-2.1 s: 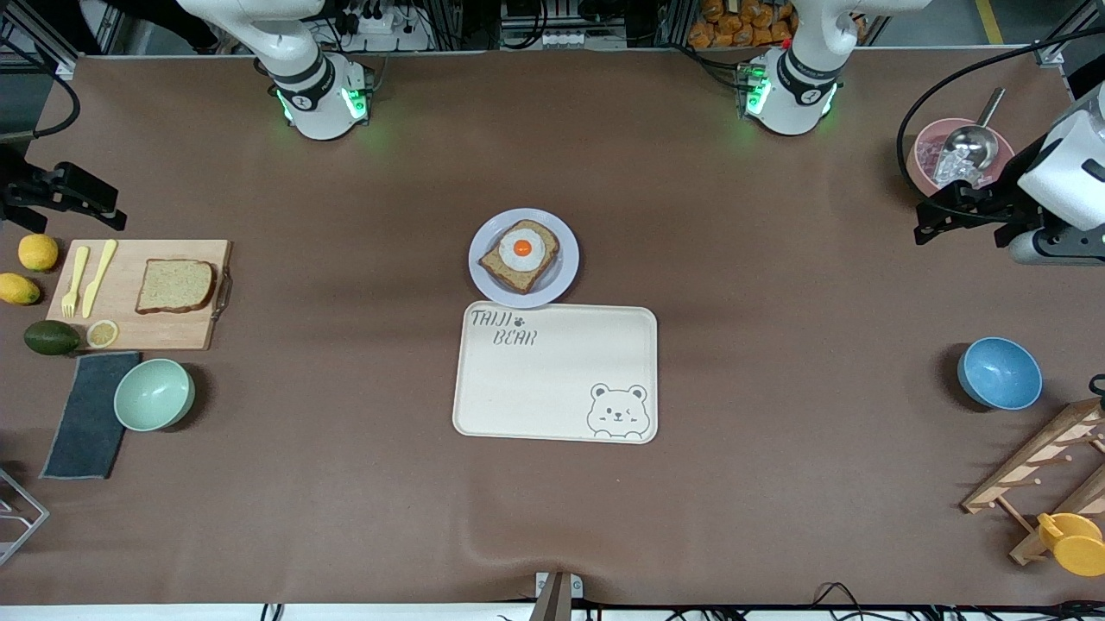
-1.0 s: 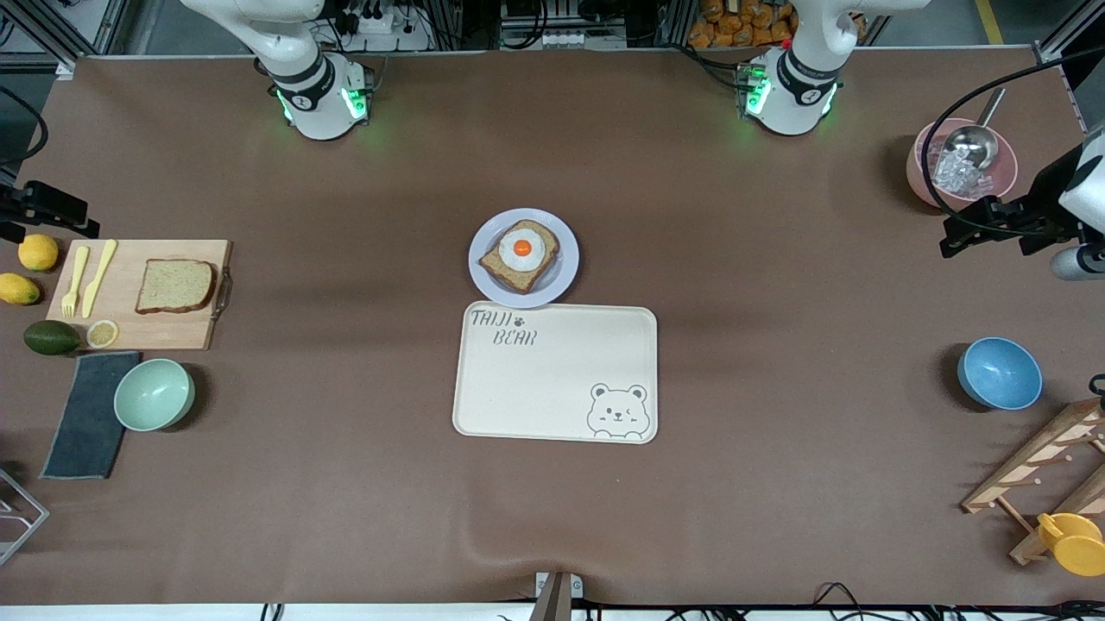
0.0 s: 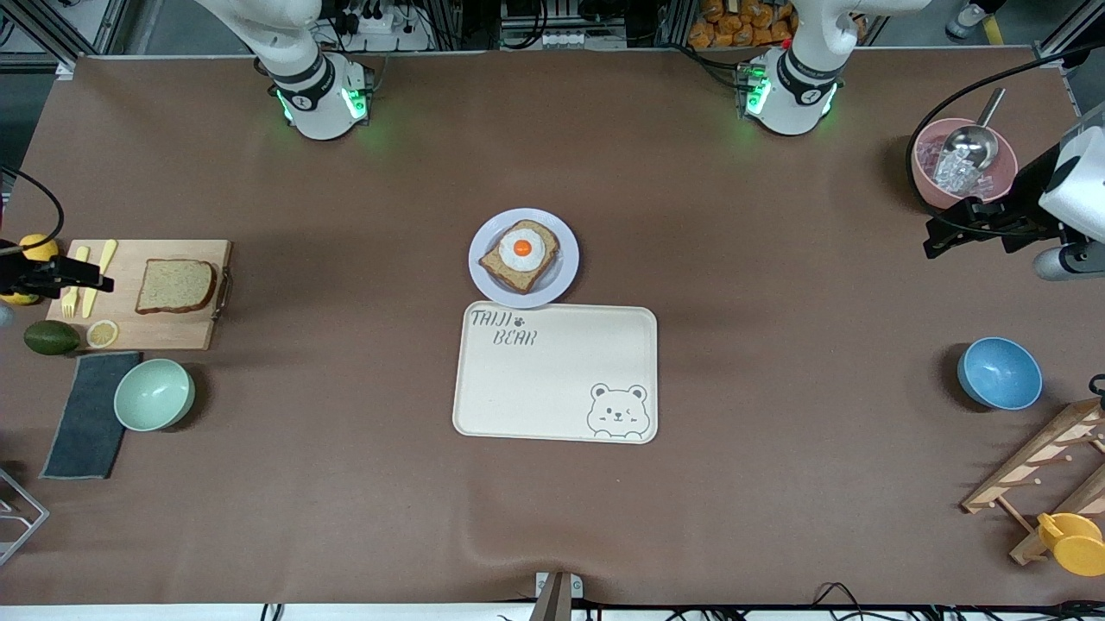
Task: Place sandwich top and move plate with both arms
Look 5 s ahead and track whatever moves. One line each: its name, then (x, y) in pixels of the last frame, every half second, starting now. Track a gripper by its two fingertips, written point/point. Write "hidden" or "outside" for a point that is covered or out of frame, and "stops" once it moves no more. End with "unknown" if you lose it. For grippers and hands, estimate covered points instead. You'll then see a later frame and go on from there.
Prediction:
plain bread slice: (176, 286) (176, 286) (176, 286) (176, 286) (176, 286) (180, 286) (185, 285) (191, 285) (239, 280) (306, 275) (392, 270)
robot's left gripper: (930, 252)/(1002, 247) (925, 261)/(996, 255) (923, 268)/(994, 262) stops
robot's right gripper: (63, 292)/(111, 286) (76, 295)/(119, 285) (103, 295)/(136, 286) (122, 295)/(149, 287) (141, 295)/(160, 289) (148, 294)/(151, 293) (153, 292)/(155, 291) (153, 292)/(155, 292) (202, 291)/(204, 290) (270, 281)/(271, 280) (351, 280)/(353, 279)

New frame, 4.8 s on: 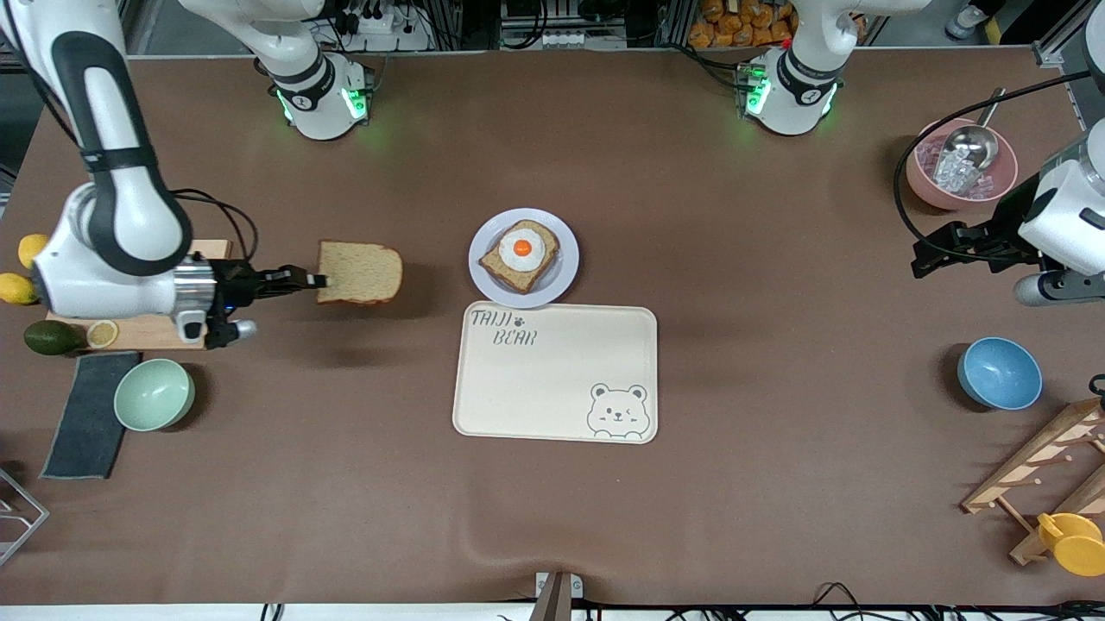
plain bread slice: (359, 273) (442, 267) (467, 258) (492, 249) (515, 242) stops
robot's left gripper: (918, 272)/(987, 266) (917, 272)/(987, 266) (917, 272)/(987, 266) (916, 272)/(985, 266) (917, 272)/(986, 266) (916, 272)/(985, 267) (914, 272)/(983, 267) (910, 271)/(979, 267) (905, 271)/(975, 266) (903, 272)/(973, 267) (874, 281)/(937, 279)
robot's right gripper: (322, 281)/(323, 280) (410, 273)/(411, 272) (444, 256)/(446, 256) (471, 246)/(473, 246) (483, 246)/(485, 246) (488, 246)/(490, 245) (481, 249)/(495, 244) (474, 256)/(492, 251) (444, 284)/(467, 281) (383, 306)/(414, 304) (297, 319)/(332, 316)

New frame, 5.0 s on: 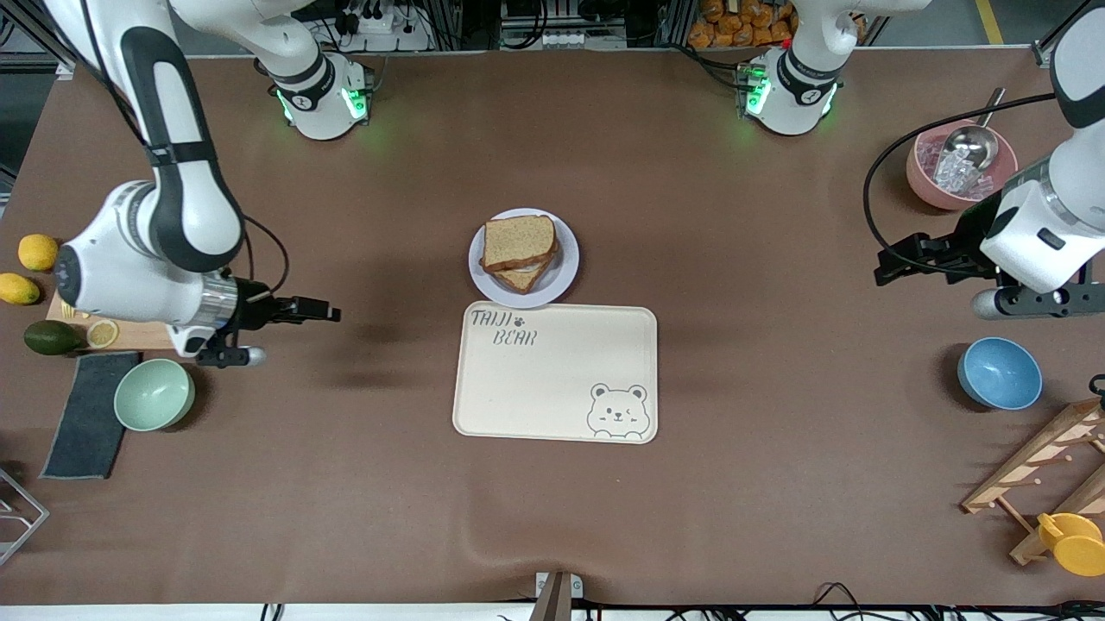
robot's left gripper: (878, 280)/(942, 278) (831, 295)/(879, 290) (776, 281)/(815, 274) (735, 282)/(763, 281) (690, 267)/(713, 270) (639, 253)/(661, 258) (612, 252)/(630, 256) (600, 253)/(617, 258) (591, 257)/(608, 262) (575, 258)/(591, 263) (564, 260)/(578, 265)
robot's right gripper: (302, 318)/(337, 315) (223, 328)/(260, 319) (131, 330)/(176, 314) (72, 321)/(124, 299) (62, 319)/(117, 297) (56, 315)/(114, 294) (43, 250)/(109, 246) (74, 255)/(137, 254) (71, 254)/(138, 253) (69, 253)/(136, 253) (85, 254)/(150, 260)

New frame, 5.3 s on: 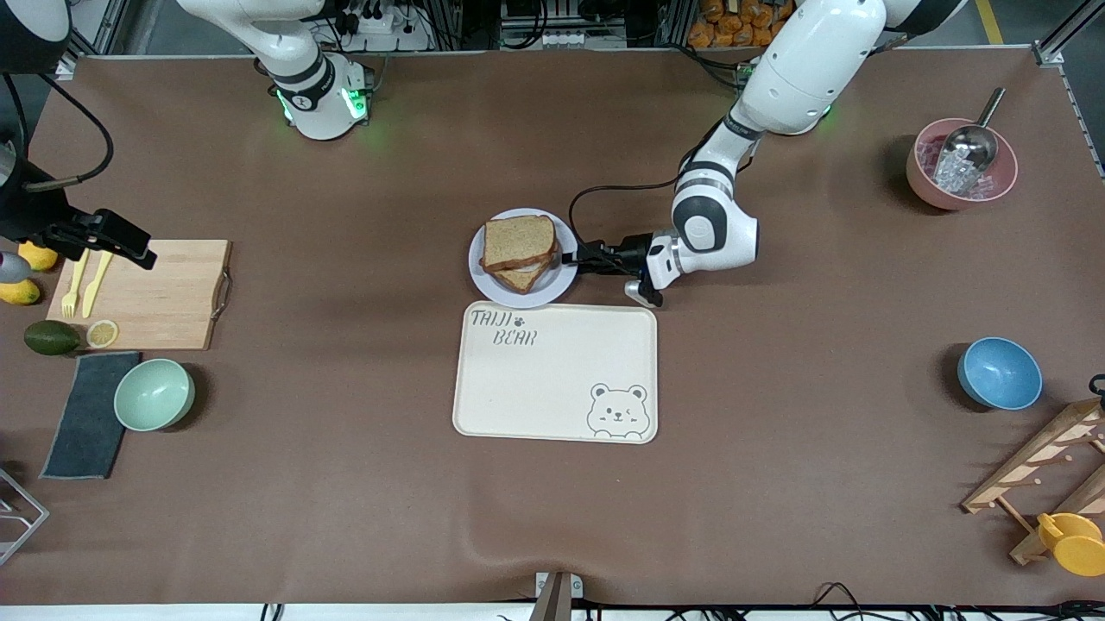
plain bread slice: (518, 243) (516, 244) (513, 246) (506, 250) (499, 254) (492, 257) (500, 276) (540, 325) (570, 352) stops
round lavender plate: (523, 259) (522, 259) (521, 260) (516, 263) (509, 267) (502, 271) (512, 289) (554, 337) (584, 362) stops
toast with fried egg: (520, 255) (519, 256) (517, 258) (511, 262) (504, 266) (497, 269) (506, 287) (547, 335) (577, 361) stops
robot's left gripper: (562, 260)/(573, 266) (561, 263)/(564, 265) (559, 264)/(561, 265) (554, 266)/(555, 266) (549, 267)/(550, 268) (545, 270)/(545, 271) (550, 282)/(551, 283) (602, 330)/(603, 330) (626, 358)/(627, 358) stops

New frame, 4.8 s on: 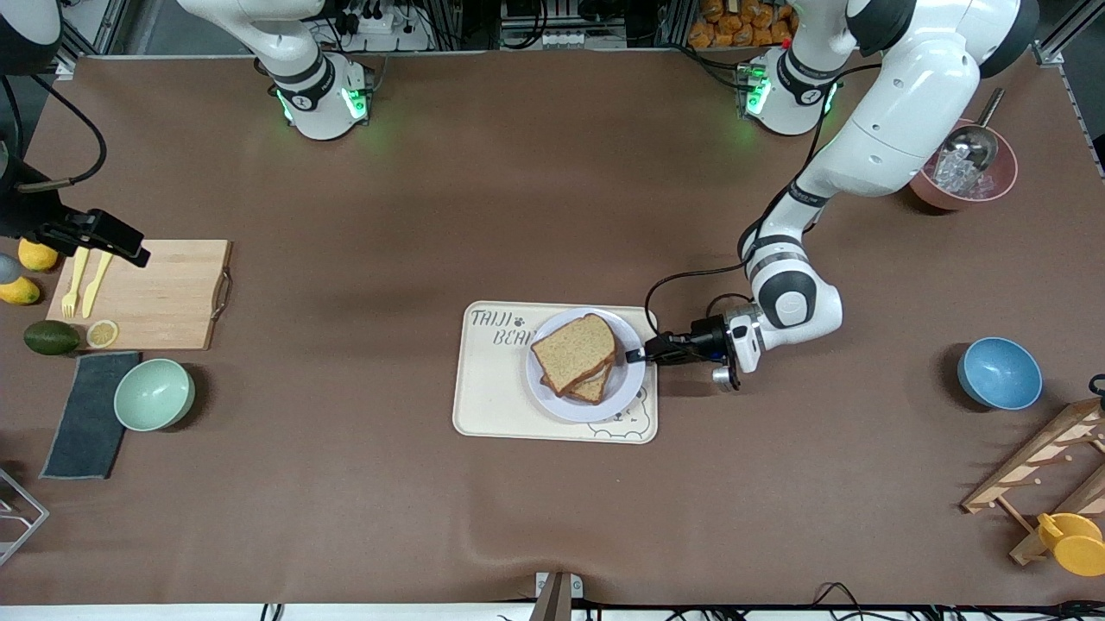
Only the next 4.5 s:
robot's left gripper: (627, 359)/(629, 360) (644, 361)/(654, 367) (666, 367)/(681, 371) (715, 361)/(739, 363) (805, 340)/(849, 346) (872, 306)/(935, 315) (915, 243)/(989, 251) (920, 227)/(992, 232) (931, 222)/(1006, 225) (930, 214)/(1004, 218)

